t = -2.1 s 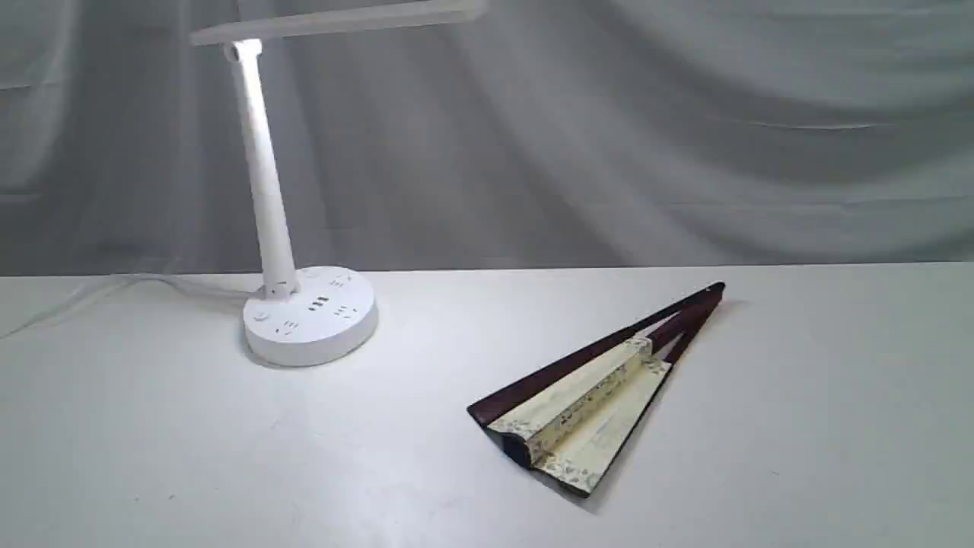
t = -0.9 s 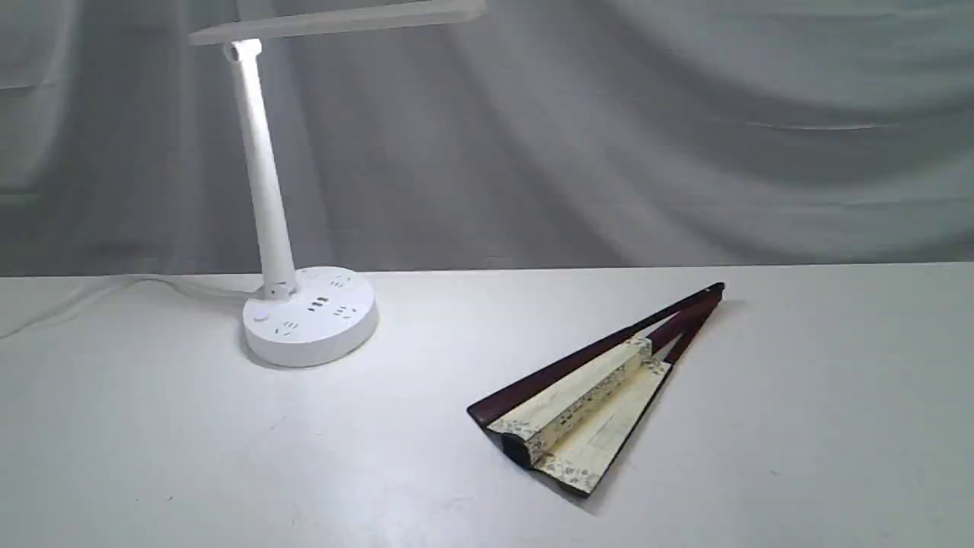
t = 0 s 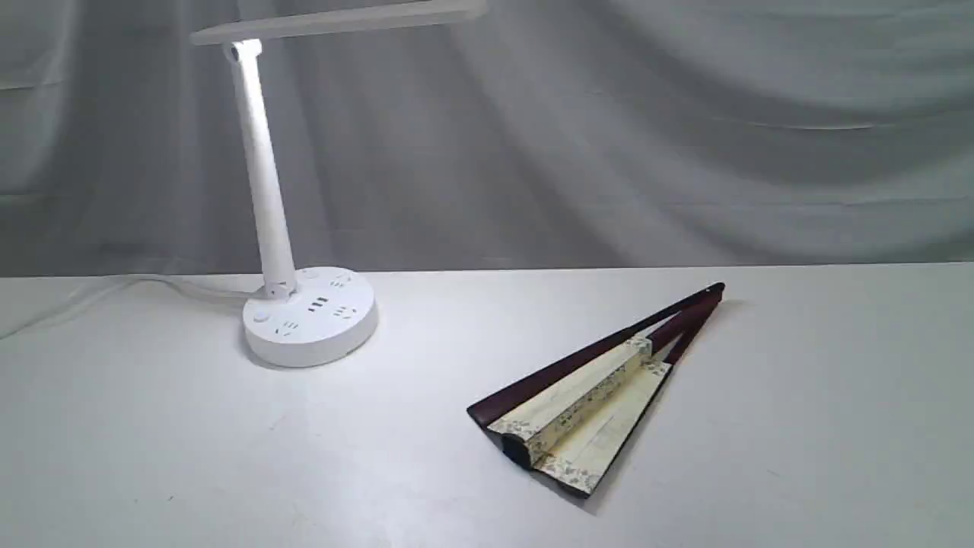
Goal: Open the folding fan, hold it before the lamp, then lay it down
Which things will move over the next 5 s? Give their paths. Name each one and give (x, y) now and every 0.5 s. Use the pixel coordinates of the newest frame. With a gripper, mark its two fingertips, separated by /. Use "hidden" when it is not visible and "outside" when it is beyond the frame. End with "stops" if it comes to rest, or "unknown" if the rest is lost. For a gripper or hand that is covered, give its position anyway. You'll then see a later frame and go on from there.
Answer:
folding paper fan: (592, 396) (592, 396) (592, 396) (592, 396) (592, 396) (592, 396) (592, 396) (593, 396) (594, 395) (595, 394) (626, 419)
robot's left gripper: outside outside outside (133, 455)/(137, 456) (276, 449)/(280, 450) (400, 423)/(404, 424) (443, 412)/(481, 419) (499, 368)/(539, 373) (527, 400)/(566, 409) (536, 415)/(574, 426) (551, 436)/(569, 462)
robot's right gripper: outside outside outside (910, 360)/(945, 357) (872, 444)/(909, 439) (871, 470)/(908, 465) (862, 478)/(897, 474) (857, 501)/(892, 496) stops

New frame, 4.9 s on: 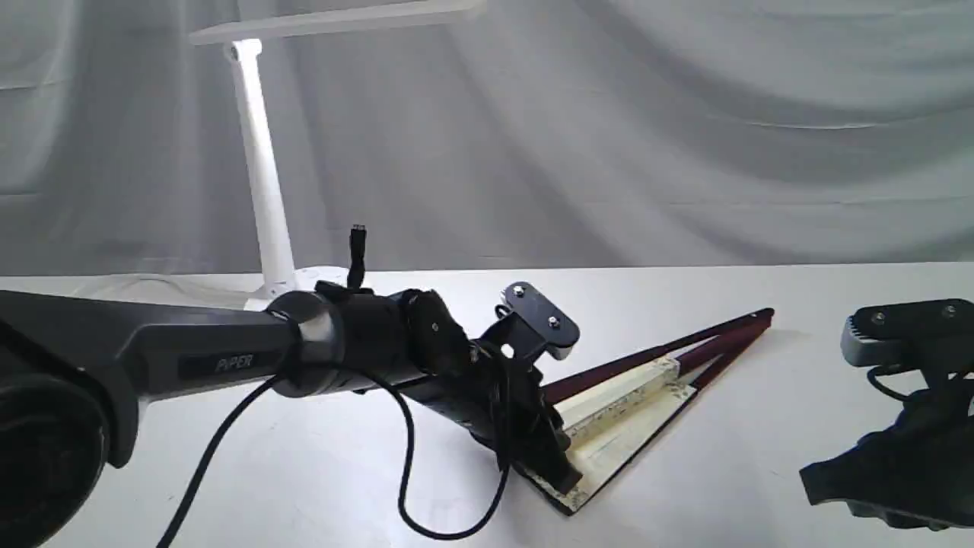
folding paper fan: (618, 409) (657, 458) (667, 454) (664, 437) (667, 438) (667, 438) (667, 438) (667, 439) (663, 456) (644, 452) (617, 385)
robot's left gripper: (548, 434)/(569, 456) (561, 445)/(565, 480) (554, 383)/(560, 447) (544, 341)/(573, 397) (543, 404)/(558, 413) (397, 479)/(401, 482) (331, 505)/(335, 507) (259, 516)/(263, 517) (263, 516)/(267, 516) (272, 515)/(276, 515) (281, 493)/(285, 494)
robot's right gripper: (852, 503)/(888, 500) (852, 504)/(887, 498) (851, 500)/(886, 492) (837, 490)/(891, 478) (812, 458)/(866, 452) (772, 416)/(816, 419) (749, 423)/(783, 436) (701, 419)/(731, 431) (698, 452)/(726, 461) (704, 470)/(713, 473) (653, 392)/(657, 396)

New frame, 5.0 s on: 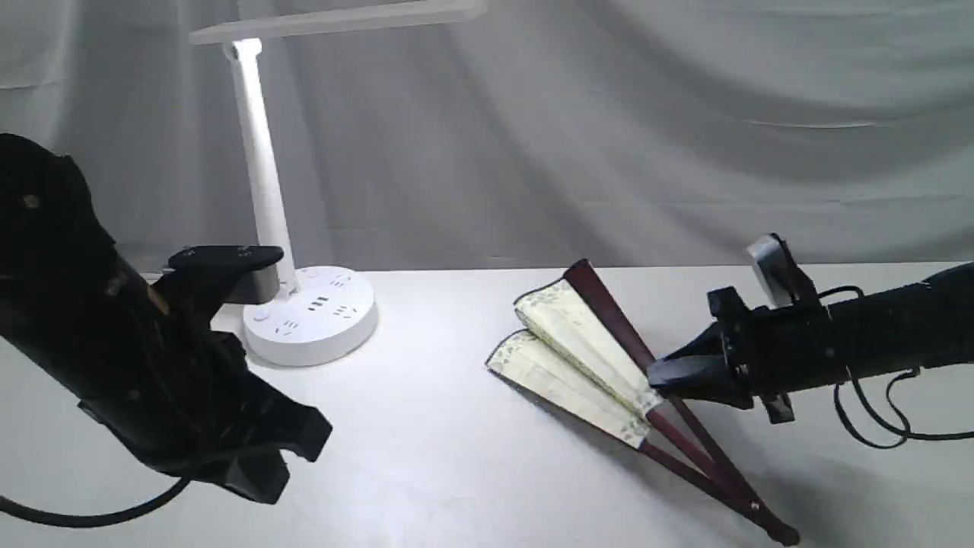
folding paper fan: (615, 381) (606, 356) (612, 362) (612, 354) (612, 355) (612, 355) (612, 355) (612, 357) stops
robot's left gripper: (282, 490)/(286, 491) (262, 461)/(265, 463) (348, 412)/(351, 413) (333, 421)/(336, 422) (340, 425)/(340, 425) (299, 458)/(299, 458) (285, 410)/(285, 410) (328, 346)/(331, 347) (365, 365)/(388, 359) (425, 394)/(453, 372) (485, 387)/(502, 357)
robot's right gripper: (650, 386)/(653, 390) (642, 347)/(644, 353) (651, 348)/(653, 355) (655, 350)/(657, 356) (655, 350)/(657, 356) (655, 350)/(657, 356) (655, 350)/(657, 356) (656, 361)/(659, 367) stops

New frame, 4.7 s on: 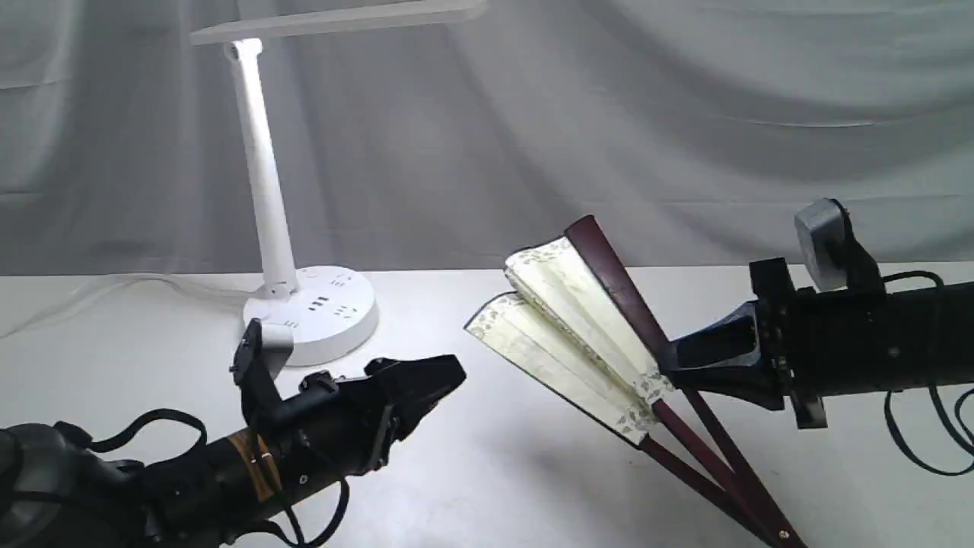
folding paper fan: (612, 365) (612, 362) (612, 360) (611, 356) (610, 350) (610, 347) (598, 350) (612, 343) (624, 342) (629, 350) (622, 325)
robot's left gripper: (442, 393)/(467, 367) (493, 395)/(508, 363) (547, 403)/(563, 371) (569, 383)/(581, 346) (581, 358)/(582, 354) (571, 363)/(575, 339) (570, 350)/(571, 344) (583, 342)/(583, 339) (623, 347)/(623, 346) (615, 350)/(616, 349) (594, 318)/(594, 317)
robot's right gripper: (656, 363)/(659, 369) (656, 362)/(659, 367) (656, 358)/(658, 364) (656, 358)/(658, 364) (656, 357)/(659, 362) (654, 354)/(657, 359) (642, 360)/(645, 365) (644, 368)/(647, 373) (641, 358)/(652, 378) (637, 348)/(649, 369) (646, 316)/(648, 320)

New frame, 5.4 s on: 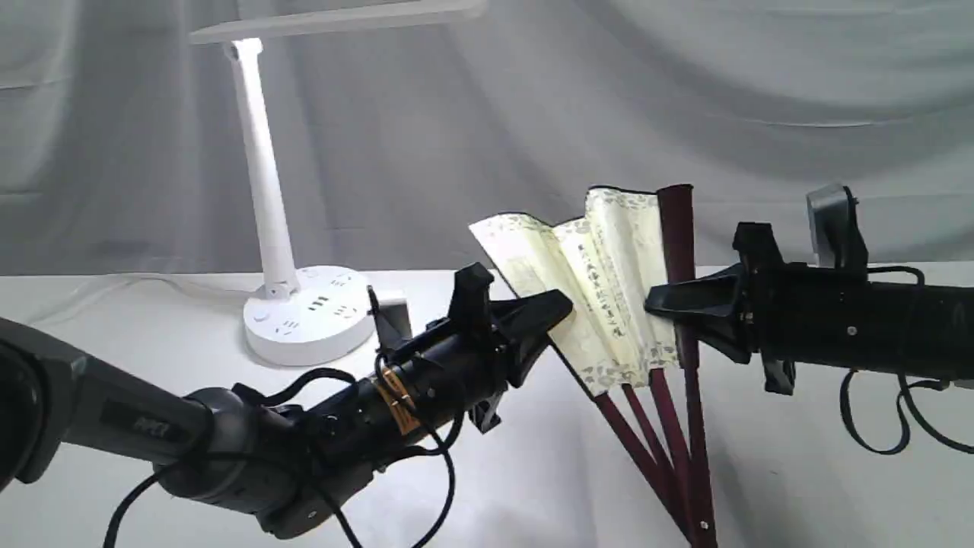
folding paper fan: (613, 321) (616, 304) (618, 286) (616, 271) (606, 260) (594, 247) (580, 228) (590, 210) (609, 199) (616, 199) (607, 187)
robot's left gripper: (569, 301)/(569, 300) (506, 319)/(505, 318) (479, 302)/(479, 300) (456, 282)/(456, 280) (446, 255)/(445, 252) (411, 246)/(410, 243) (381, 246)/(380, 243) (392, 227)/(391, 224) (410, 202)/(409, 197) (412, 204)/(410, 199) (398, 203)/(397, 199)
robot's right gripper: (647, 303)/(649, 308) (707, 289)/(708, 293) (725, 277)/(726, 282) (766, 270)/(766, 276) (769, 274)/(769, 282) (777, 255)/(777, 265) (777, 254)/(777, 263) (808, 247)/(806, 256) (830, 259)/(829, 270) (839, 254)/(838, 265) (829, 241)/(827, 252)

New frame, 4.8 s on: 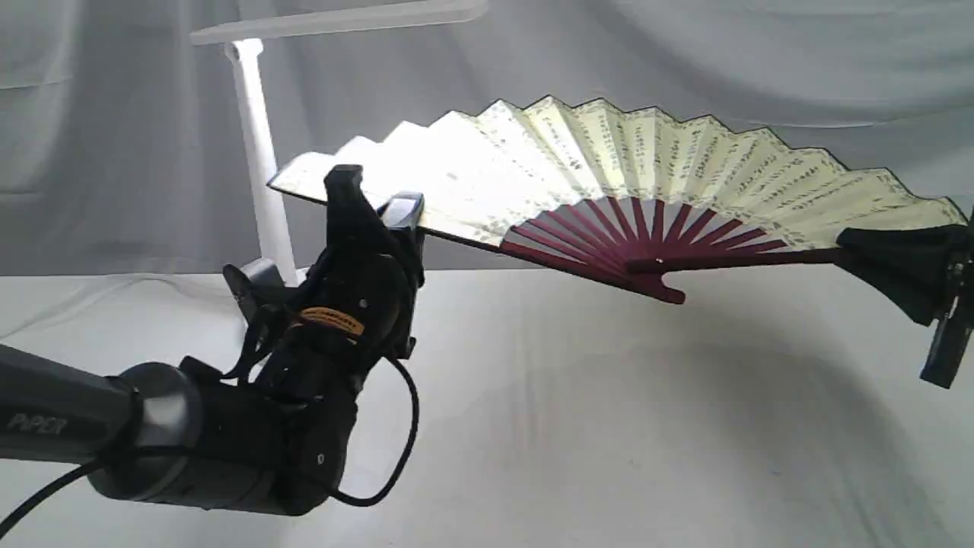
folding paper fan: (612, 192) (600, 180) (574, 174) (523, 176) (473, 178) (437, 165) (419, 139) stops
robot's left gripper: (408, 202)/(406, 198) (392, 208)/(390, 203) (376, 179)/(374, 175) (310, 201)/(308, 197) (254, 223)/(252, 219) (204, 210)/(201, 205) (181, 185)/(178, 180) (176, 191)/(174, 186) (177, 191)/(174, 186) (175, 190)/(172, 185) (172, 181)/(169, 176)
robot's right gripper: (842, 244)/(840, 255) (822, 241)/(820, 252) (829, 200)/(827, 209) (768, 203)/(766, 213) (712, 214)/(711, 224) (676, 176)/(676, 186) (672, 156)/(672, 167) stops

